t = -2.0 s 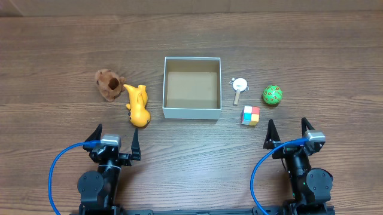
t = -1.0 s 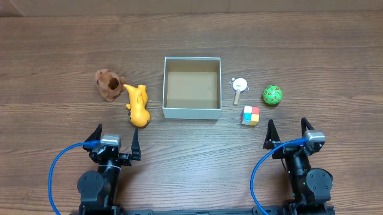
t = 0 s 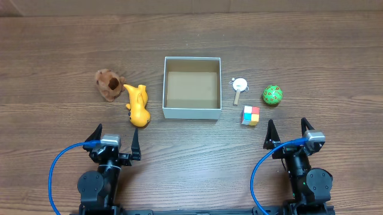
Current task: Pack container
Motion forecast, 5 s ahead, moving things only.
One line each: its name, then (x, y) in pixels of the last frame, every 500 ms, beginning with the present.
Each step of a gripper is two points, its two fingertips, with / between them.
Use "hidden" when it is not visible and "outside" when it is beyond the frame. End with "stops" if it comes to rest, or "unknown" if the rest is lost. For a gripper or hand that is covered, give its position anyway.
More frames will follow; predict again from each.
robot's right gripper: (271, 121)/(301, 119) (271, 121)/(301, 119) (271, 121)/(301, 119) (271, 121)/(301, 119) (271, 121)/(301, 119) (271, 121)/(301, 119) (271, 121)/(301, 119) (272, 121)/(303, 119) (277, 91)/(311, 94) (261, 94)/(291, 97) (244, 110)/(271, 110)

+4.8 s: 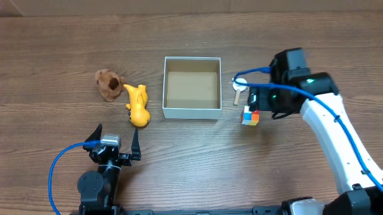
multicolored puzzle cube: (250, 116) (250, 116) (250, 116) (250, 115) (252, 111) (253, 108) (252, 107) (252, 107) (252, 107) (253, 102) (253, 97)
robot's right gripper: (249, 104)/(275, 104) (243, 107)/(270, 108) (240, 116)/(264, 117) (245, 119)/(260, 119) (244, 101)/(262, 101) (243, 102)/(265, 102) (244, 105)/(265, 106) (243, 104)/(262, 105) (244, 107)/(261, 108) (246, 107)/(258, 108) (243, 88)/(256, 88)

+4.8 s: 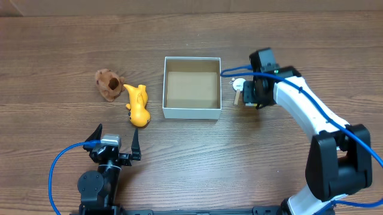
multicolored puzzle cube: (253, 97) hidden hidden hidden hidden hidden (192, 102) stops
robot's right gripper: (247, 98)/(260, 98) (220, 78)/(235, 75) (194, 89)/(208, 84) (191, 99)/(204, 94) (191, 103)/(203, 99) (190, 103)/(206, 99) (195, 97)/(216, 91) (266, 62)/(292, 68) (266, 76)/(292, 83) (262, 79)/(291, 87) (262, 79)/(291, 87)

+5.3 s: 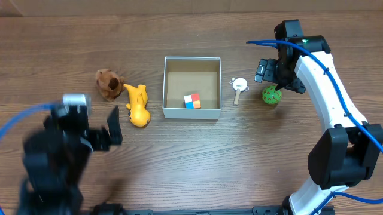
yellow rubber animal toy: (138, 106) (138, 106) (138, 106) (138, 106) (137, 94) (135, 66) (184, 64) (184, 80) (181, 87) (182, 90) (182, 91)
robot's left gripper: (75, 109)/(116, 110) (111, 86)/(142, 87) (126, 94)/(155, 95) (128, 103)/(153, 101) (140, 104)/(141, 104) (138, 64)/(138, 64) (185, 63)/(185, 63) (183, 79)/(183, 79) (176, 85)/(182, 85) (164, 82)/(181, 83) (103, 76)/(132, 70)

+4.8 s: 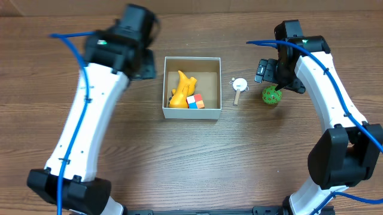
brown plush animal: hidden (109, 84) (111, 85) (113, 85) (135, 61) (189, 54) (205, 69) (206, 78) stops
robot's left gripper: (123, 72)/(148, 69) (90, 89)/(121, 78) (94, 95)/(118, 78) (110, 80)/(112, 79) (128, 60)/(128, 60) (192, 56)/(194, 56) (206, 69)/(209, 70) (202, 77)/(213, 77) (191, 72)/(221, 74) (123, 56)/(158, 50) (81, 62)/(115, 49)
robot's right gripper: (262, 80)/(291, 87) (262, 80)/(291, 87) (262, 80)/(291, 87) (262, 80)/(291, 87) (262, 80)/(291, 87) (262, 80)/(291, 87) (262, 80)/(291, 87) (262, 80)/(291, 87) (262, 80)/(291, 87) (262, 80)/(291, 87) (261, 67)/(289, 75)

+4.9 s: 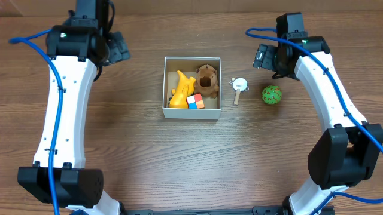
green ball with red marks: (272, 95) (271, 95) (270, 95) (269, 94) (268, 91) (258, 73) (247, 55) (193, 60) hidden hidden hidden
robot's left gripper: (83, 62)/(117, 50) (74, 63)/(108, 50) (65, 64)/(100, 50) stops
robot's right gripper: (260, 62)/(288, 71) (263, 88)/(290, 97) (259, 90)/(284, 97) (261, 89)/(283, 94) (264, 90)/(280, 94) (271, 93)/(273, 93) (256, 48)/(258, 48) (183, 64)/(186, 63) (176, 74)/(179, 73) (167, 72)/(186, 66) (226, 59)/(248, 60)

